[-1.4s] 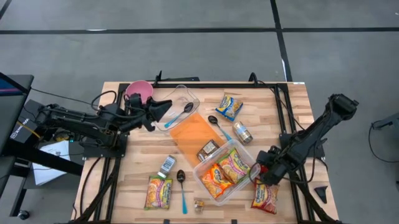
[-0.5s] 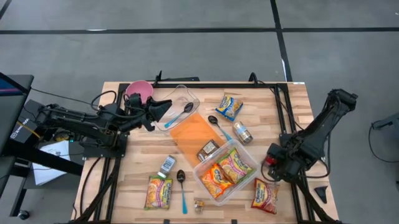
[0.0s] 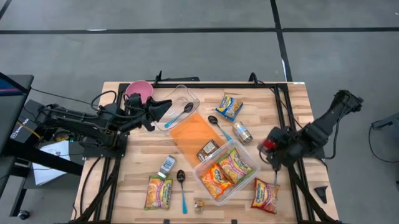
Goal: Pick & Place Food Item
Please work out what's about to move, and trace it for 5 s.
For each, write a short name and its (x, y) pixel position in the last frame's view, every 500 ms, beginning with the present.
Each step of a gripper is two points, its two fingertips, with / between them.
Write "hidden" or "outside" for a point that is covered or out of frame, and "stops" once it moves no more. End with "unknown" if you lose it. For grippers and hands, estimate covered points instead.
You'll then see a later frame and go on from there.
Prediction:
red-lidded spice container: (269, 146) (245, 141) (221, 137) (197, 133) (192, 127) (192, 131) (195, 134) (197, 134) (199, 133) hidden hidden
robot's right gripper: (266, 150)/(270, 144) (237, 130)/(241, 123) (208, 132)/(209, 123) (200, 137)/(199, 129) (197, 132)/(194, 125) (197, 134)/(192, 127) (200, 136)/(194, 130) (202, 138)/(197, 132) (204, 137)/(199, 131) (208, 138)/(203, 132) (208, 138)/(201, 126)

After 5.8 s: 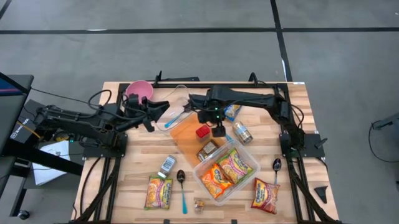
round spice jar with silver label: (243, 132) (243, 132) (243, 132) (243, 132) (242, 131) (244, 126) (241, 120) (232, 125) (224, 140) (219, 143) (217, 144)
robot's left gripper: (169, 102)/(170, 104) (169, 101)/(169, 103) (168, 99)/(169, 101) (168, 98)/(169, 100) (168, 97)/(169, 100) (168, 98)/(169, 100) (171, 99)/(172, 102) (199, 112)/(200, 124) (211, 123)/(210, 139) (215, 135)/(212, 150) (214, 139)/(212, 151)
robot's right gripper: (218, 133)/(217, 121) (228, 124)/(233, 113) (239, 130)/(248, 123) (243, 140)/(252, 134) (243, 144)/(251, 137) (246, 138)/(253, 132) (244, 127)/(248, 122) (238, 137)/(239, 130) (234, 152)/(233, 142) (228, 152)/(227, 142) (228, 152)/(227, 142)

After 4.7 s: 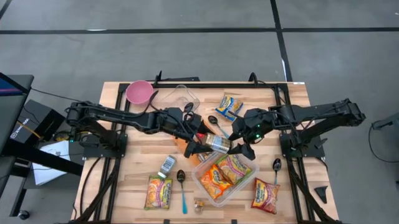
round spice jar with silver label: (218, 143) (216, 144) (204, 140) (192, 135) (184, 132) (182, 132) (185, 132) (190, 130) (190, 129) stops
robot's left gripper: (215, 137)/(213, 152) (213, 141)/(212, 151) (207, 139)/(206, 149) (184, 130)/(186, 139) (183, 125)/(187, 134) (181, 130)/(185, 138) (182, 128)/(186, 137) (186, 124)/(190, 134) (192, 118)/(196, 128) (186, 116)/(189, 126) (185, 136)/(185, 136)
robot's right gripper: (228, 152)/(227, 142) (228, 152)/(227, 142) (228, 151)/(227, 137) (230, 143)/(231, 130) (232, 141)/(233, 128) stops

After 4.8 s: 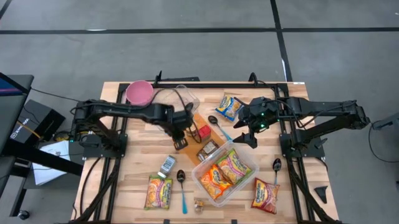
round spice jar with silver label: (191, 129) (194, 126) (197, 124) stops
robot's left gripper: (182, 135)/(182, 137) (190, 130)/(190, 130) (191, 127)/(191, 127) (186, 120)/(186, 120) (182, 113)/(182, 113) (165, 160)/(165, 162) (147, 193)/(144, 201) (151, 193)/(147, 203) (159, 187)/(156, 196) stops

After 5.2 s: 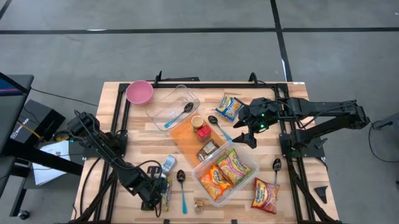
green ramen packet: (158, 194) (157, 194) (163, 192) (174, 190) (188, 177) (200, 180) (211, 183) (217, 185) (216, 184) stops
robot's left gripper: (158, 190)/(158, 194) (159, 191)/(159, 191) (160, 188)/(160, 188) (169, 186)/(169, 186) (183, 173)/(183, 173) (204, 168)/(204, 168) (217, 175)/(217, 175) (214, 179)/(214, 179) (214, 178)/(214, 178) (212, 178)/(213, 178) (211, 170)/(213, 173)
robot's right gripper: (232, 141)/(234, 128) (232, 139)/(234, 126) (232, 139)/(233, 126) (232, 139)/(233, 126) (232, 135)/(233, 122) (234, 133)/(236, 119) (240, 135)/(241, 121) (245, 134)/(245, 119) stops

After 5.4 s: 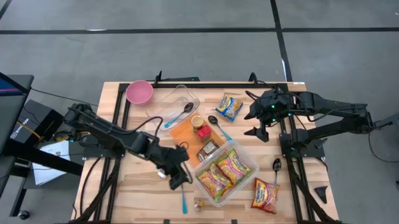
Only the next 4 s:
blue-handled spoon: (183, 190) (183, 190) (183, 190) (183, 190) (183, 190) (182, 189) (180, 186) (177, 188) (169, 188)
robot's left gripper: (188, 176)/(189, 180) (167, 183)/(168, 189) (165, 203)/(168, 207) (168, 194)/(173, 195) (179, 186)/(184, 186) (178, 182)/(182, 181) (179, 180)/(179, 180) (179, 184)/(179, 184) (172, 180)/(172, 180)

